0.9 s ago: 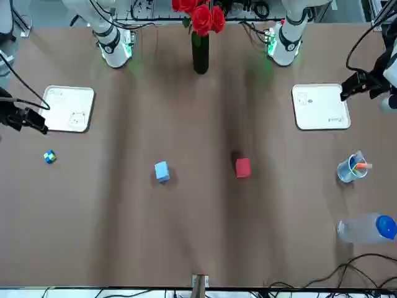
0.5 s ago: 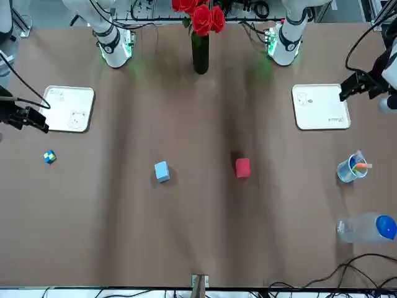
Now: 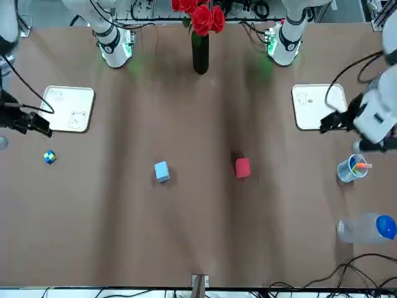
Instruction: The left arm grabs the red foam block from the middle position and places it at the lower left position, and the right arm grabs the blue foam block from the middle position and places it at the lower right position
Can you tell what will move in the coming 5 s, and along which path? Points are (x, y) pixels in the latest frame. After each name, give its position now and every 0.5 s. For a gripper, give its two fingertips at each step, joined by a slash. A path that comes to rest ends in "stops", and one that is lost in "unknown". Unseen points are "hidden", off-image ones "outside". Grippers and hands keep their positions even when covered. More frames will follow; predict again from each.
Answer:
red foam block: (243, 168) (243, 168) (243, 168) (243, 168) hidden hidden hidden hidden (321, 132) (331, 123) (338, 115)
blue foam block: (162, 171) (162, 171) (162, 171) (162, 171) (162, 171) (162, 171) (162, 171) (162, 171) (146, 172) (107, 175) (68, 171)
left gripper: (50, 137)/(52, 132) (102, 158)/(104, 153) (142, 170)/(144, 164) (166, 174)/(168, 166) (166, 177)/(170, 165) (165, 179)/(170, 165) (164, 178)/(169, 165) (164, 177)/(167, 164) (148, 178)/(151, 165) (111, 179)/(114, 169) (74, 174)/(76, 166)
right gripper: (321, 133)/(320, 128) (276, 160)/(274, 154) (247, 174)/(245, 165) (234, 175)/(233, 166) (235, 174)/(234, 163) (239, 174)/(237, 162) (245, 166)/(244, 157) (279, 151)/(278, 143) (315, 137)/(313, 129) (326, 129)/(324, 121) (334, 123)/(332, 115)

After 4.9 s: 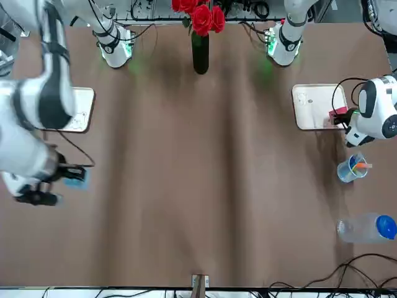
blue foam block: (76, 178) (37, 144) (31, 128) (34, 121) (38, 117) (40, 112) (47, 112) stops
left gripper: (82, 181)/(84, 172) (42, 148)/(43, 141) (35, 131)/(36, 126) (39, 123)/(40, 117) (42, 118)/(44, 112) (44, 113)/(45, 107) (49, 114)/(50, 107) (50, 112)/(51, 105) (34, 127)/(34, 119) (37, 147)/(37, 139) (38, 150)/(40, 143)
right gripper: (335, 123)/(333, 115) (330, 121)/(328, 114) (338, 121)/(336, 114) (348, 125)/(347, 119) (345, 127)/(343, 120) (325, 116)/(323, 103) (321, 111)/(318, 98) (321, 110)/(319, 97) (321, 108)/(319, 95) (324, 107)/(322, 97) (325, 106)/(323, 99)

